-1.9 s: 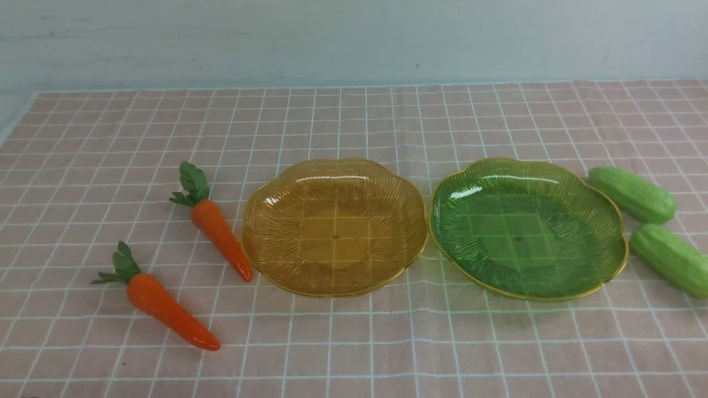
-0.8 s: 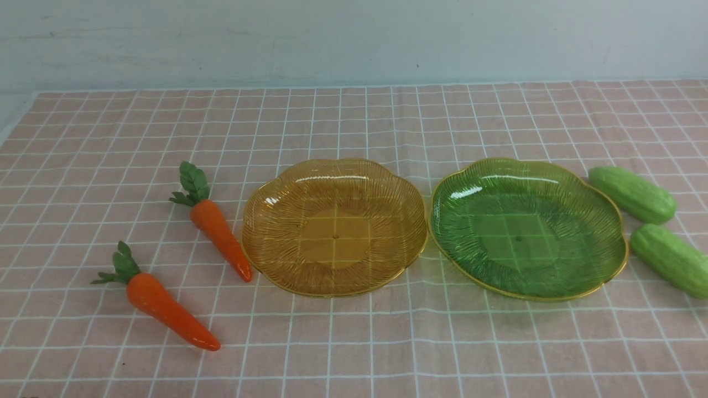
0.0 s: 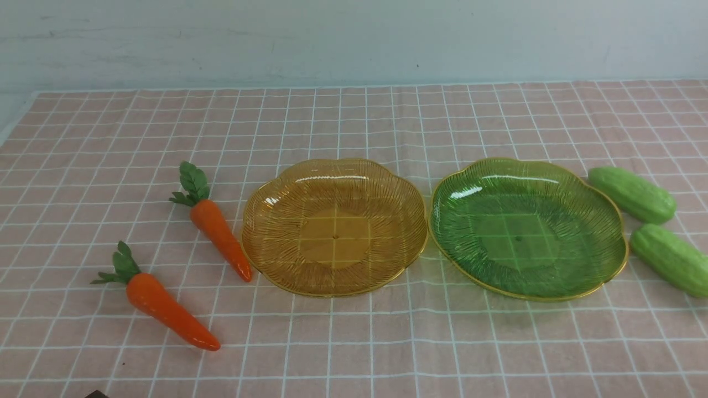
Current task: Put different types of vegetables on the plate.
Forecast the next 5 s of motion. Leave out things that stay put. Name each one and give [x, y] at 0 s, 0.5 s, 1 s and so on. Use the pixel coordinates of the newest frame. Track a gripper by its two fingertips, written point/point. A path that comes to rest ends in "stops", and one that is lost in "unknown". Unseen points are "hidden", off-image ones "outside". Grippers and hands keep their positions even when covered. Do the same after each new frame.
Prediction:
green toy cucumber: [673, 260] [673, 260] [673, 260] [673, 260] [663, 257] [615, 243] [567, 229] [529, 218] stops
green toy cucumber: [633, 193] [633, 193] [633, 193] [633, 193] [633, 193] [633, 193] [633, 193] [633, 193] [633, 193] [633, 193] [621, 168]
robot's left gripper: [96, 397]/[96, 397] [118, 364]/[119, 364] outside/[160, 394] outside outside outside outside outside/[168, 396] outside/[168, 396] outside/[168, 396] [144, 392]/[166, 384]
robot's right gripper: outside outside outside [691, 279]/outside [674, 285]/outside [700, 280]/outside [572, 200]/[604, 203] [583, 188]/[639, 175] [637, 206]/[684, 190] [646, 218]/[677, 207] [587, 209]/[620, 212]

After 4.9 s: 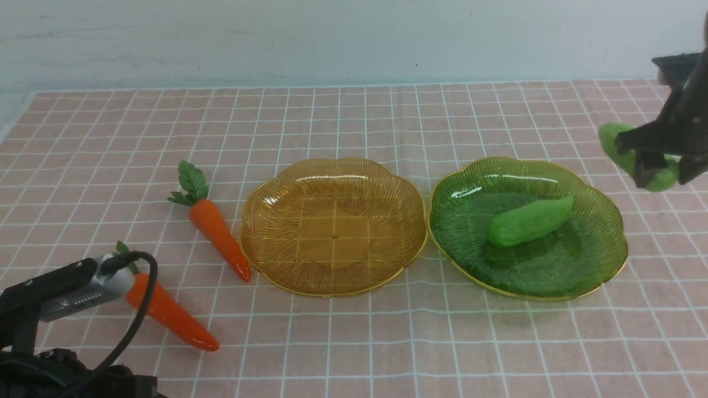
orange toy carrot: [161, 303] [161, 303] [161, 303] [161, 303] [180, 296] [170, 284] [262, 243] [316, 222] [313, 227] stops
orange toy carrot: [214, 223] [214, 223] [214, 223] [214, 223] [215, 223] [215, 223] [214, 223] [214, 223] [215, 223] [206, 222] [258, 208]
green toy cucumber: [638, 156] [552, 217] [555, 227] [559, 238] stops
robot's left gripper: outside/[168, 391] [131, 374]/[158, 367] [100, 342]/[146, 325] [143, 295]/[182, 277] [160, 309]/[195, 289] [182, 244]/[196, 239] [303, 202]/[328, 195] [168, 189]/[211, 175] [190, 213]/[220, 196] [186, 177]/[204, 172] [316, 177]/[342, 177]
robot's right gripper: [615, 187]/[650, 189] [554, 247]/[592, 246] [572, 245]/[638, 245] [609, 256]/[670, 254] [613, 258]/[673, 253] [608, 258]/[667, 254] [600, 257]/[658, 255] [599, 257]/[657, 255] [599, 257]/[656, 255] [598, 257]/[656, 255] [621, 272]/[639, 269]

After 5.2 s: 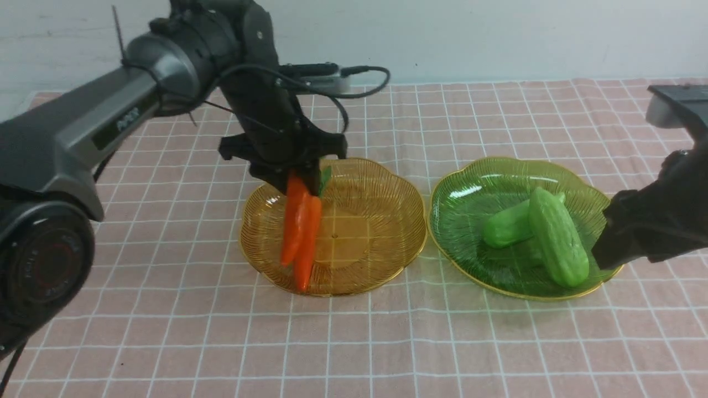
orange toy carrot: [297, 199] [330, 217] [343, 224] stops
robot's left gripper: [316, 182]/[350, 182] [318, 164]/[349, 165] [331, 166]/[332, 166] [329, 168]/[329, 168] [309, 133]/[309, 133] [275, 62]/[275, 62] [143, 193]/[143, 193] [76, 343]/[76, 343] [79, 322]/[79, 322] [84, 355]/[84, 355] outside
robot's right gripper: [669, 303]/[671, 303] outside outside outside outside outside stops

